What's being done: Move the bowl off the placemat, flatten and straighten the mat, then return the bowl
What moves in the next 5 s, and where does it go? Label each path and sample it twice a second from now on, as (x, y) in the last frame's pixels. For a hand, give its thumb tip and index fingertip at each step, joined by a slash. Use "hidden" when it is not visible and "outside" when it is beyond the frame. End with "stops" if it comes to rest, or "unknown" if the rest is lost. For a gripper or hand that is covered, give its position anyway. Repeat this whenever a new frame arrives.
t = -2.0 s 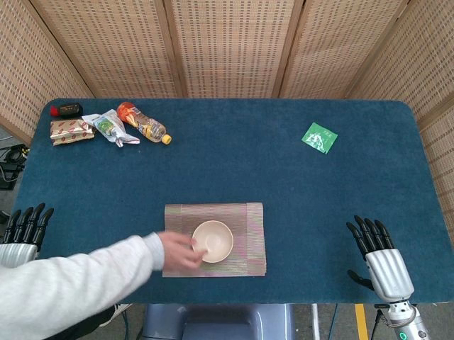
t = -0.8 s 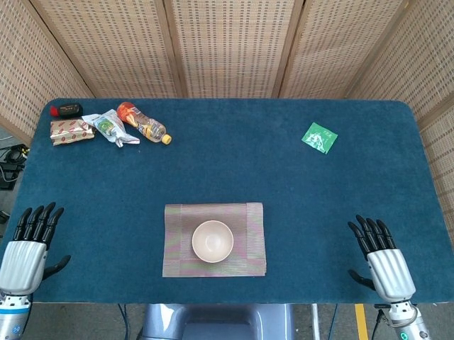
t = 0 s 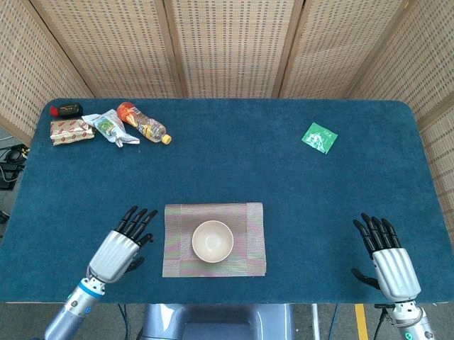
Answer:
cream bowl: (213, 242) (213, 242) (213, 242) (216, 240) (206, 234) (162, 219) (113, 214) (89, 211) (83, 205) (107, 195) (100, 200)
left robot hand: (143, 259)/(152, 237) (182, 262)/(195, 241) (194, 261)/(208, 241) (204, 256)/(214, 242) (193, 249)/(201, 237) (150, 239)/(158, 222) (103, 234)/(109, 217) (83, 232)/(85, 215) (79, 227)/(78, 209) (81, 223)/(84, 191) (84, 224)/(89, 187)
right robot hand: (353, 269)/(354, 220) (355, 268)/(358, 219) (358, 267)/(362, 217) (358, 267)/(362, 217) (358, 267)/(363, 217) (356, 269)/(359, 220) stops

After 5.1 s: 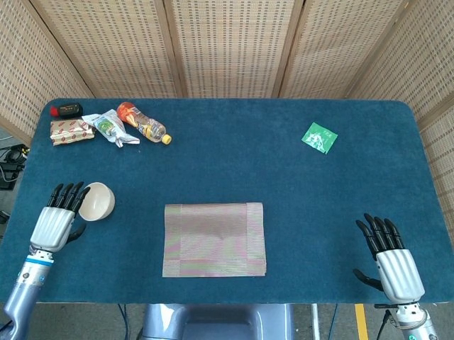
beige woven placemat: (214, 240) (214, 240) (214, 240) (214, 240) (215, 240) (216, 239) (216, 239) (214, 242) (214, 239) (212, 231) (211, 210)
left robot hand: (85, 225)/(89, 188) (108, 245)/(120, 205) (138, 269)/(157, 234) (154, 275)/(176, 244) (164, 275)/(184, 250) (173, 274)/(191, 253) (174, 273)/(190, 254) (176, 265)/(184, 251) (173, 254)/(182, 235) (171, 210)/(178, 191) (167, 166)/(172, 147)
right robot hand: (355, 269)/(357, 221) (355, 269)/(358, 221) (356, 269)/(359, 220) (357, 269)/(361, 220) (357, 269)/(362, 220) (357, 269)/(362, 220) (357, 269)/(362, 220) (357, 269)/(362, 219) (358, 268)/(362, 218) (362, 264)/(367, 215) (365, 262)/(372, 212)

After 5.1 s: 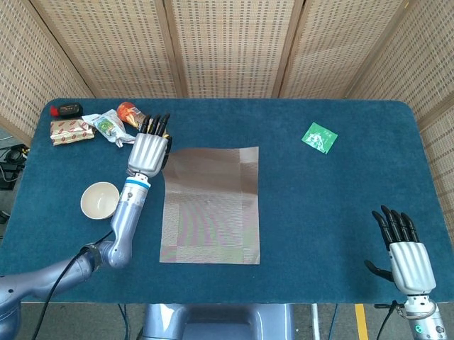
left robot hand: (166, 157)/(171, 138) (158, 165)/(162, 127) (126, 194)/(131, 146) (87, 232)/(86, 183) (64, 256)/(58, 206) (60, 255)/(53, 204) (58, 253)/(50, 202) (57, 251)/(48, 201) (60, 253)/(52, 202) (62, 254)/(55, 203) (63, 254)/(56, 203)
right robot hand: (365, 261)/(373, 212) (361, 263)/(367, 213) (353, 267)/(355, 218) (334, 273)/(331, 226) (301, 280)/(292, 234) (263, 283)/(247, 240) (250, 274)/(233, 233) (248, 266)/(234, 224) (245, 263)/(228, 223) (248, 256)/(231, 220) (246, 252)/(237, 231)

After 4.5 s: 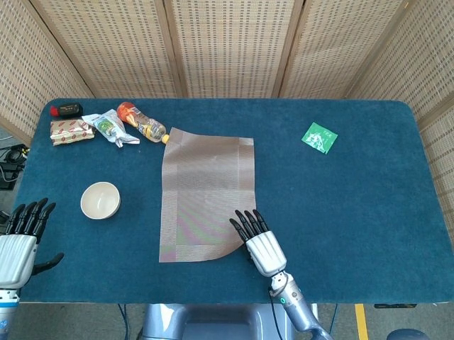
beige woven placemat: (209, 198) (209, 198) (209, 197) (223, 208) (246, 214) (264, 203) (274, 198) stops
left robot hand: (62, 254)/(55, 203) (63, 254)/(56, 203) (65, 254)/(57, 204) (67, 255)/(60, 205) (70, 257)/(65, 207) (75, 257)/(69, 208) (78, 257)/(73, 208) (90, 247)/(90, 200) (125, 225)/(135, 180) (171, 207)/(189, 168) (197, 197)/(216, 163)
right robot hand: (248, 256)/(231, 220) (246, 252)/(237, 231) (248, 255)/(240, 238) (272, 260)/(266, 243) (308, 242)/(306, 225) (335, 197)/(337, 176) (354, 185)/(363, 151) (362, 218)/(379, 174) (360, 242)/(376, 198) (366, 238)/(386, 194) (372, 234)/(395, 190)

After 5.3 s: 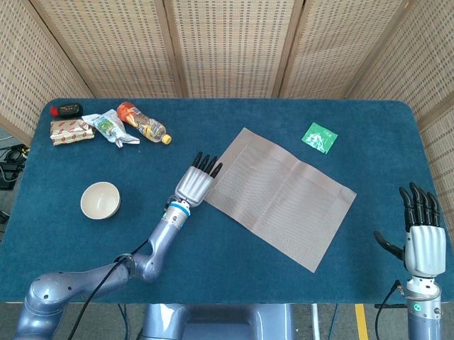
beige woven placemat: (275, 199) (275, 199) (278, 199) (285, 197) (287, 197) (279, 199) (267, 200) (246, 208) (226, 223) (219, 230) (217, 232)
left robot hand: (204, 196)/(221, 164) (208, 198)/(226, 168) (213, 197)/(230, 169) (219, 196)/(235, 169) (223, 193)/(232, 177) (219, 193)/(226, 179) (208, 197)/(215, 182) (194, 216)/(201, 203) (183, 254)/(192, 241) (175, 263)/(184, 250) (169, 266)/(194, 238)
right robot hand: (375, 232)/(400, 188) (377, 231)/(405, 187) (376, 230)/(406, 187) (375, 230)/(405, 187) (374, 231)/(405, 187) (373, 232)/(404, 188) (370, 235)/(401, 191) (366, 239)/(396, 196) (363, 246)/(393, 202) (361, 251)/(390, 207) (358, 255)/(385, 210)

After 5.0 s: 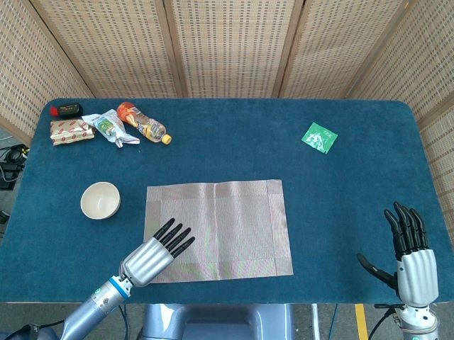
cream bowl: (101, 200) (101, 200) (101, 200) (101, 200) (101, 200) (100, 202) (107, 203) (139, 208) (187, 219) (213, 229) (209, 226)
left robot hand: (169, 266)/(194, 238) (142, 266)/(170, 235) (79, 239)/(92, 203) (83, 230)/(90, 205) (97, 225)/(99, 206) (98, 223)/(101, 206) (103, 224)/(106, 205) (130, 228)/(138, 209) (179, 235)/(189, 219) (204, 243)/(214, 229) (198, 243)/(216, 214)
right robot hand: (358, 255)/(385, 210) (355, 264)/(382, 220) (348, 271)/(367, 227) (348, 271)/(368, 227) (349, 270)/(369, 226) (349, 270)/(370, 226) (350, 270)/(372, 226) (351, 270)/(375, 226) (359, 267)/(388, 222) (362, 264)/(393, 218) (361, 264)/(392, 218)

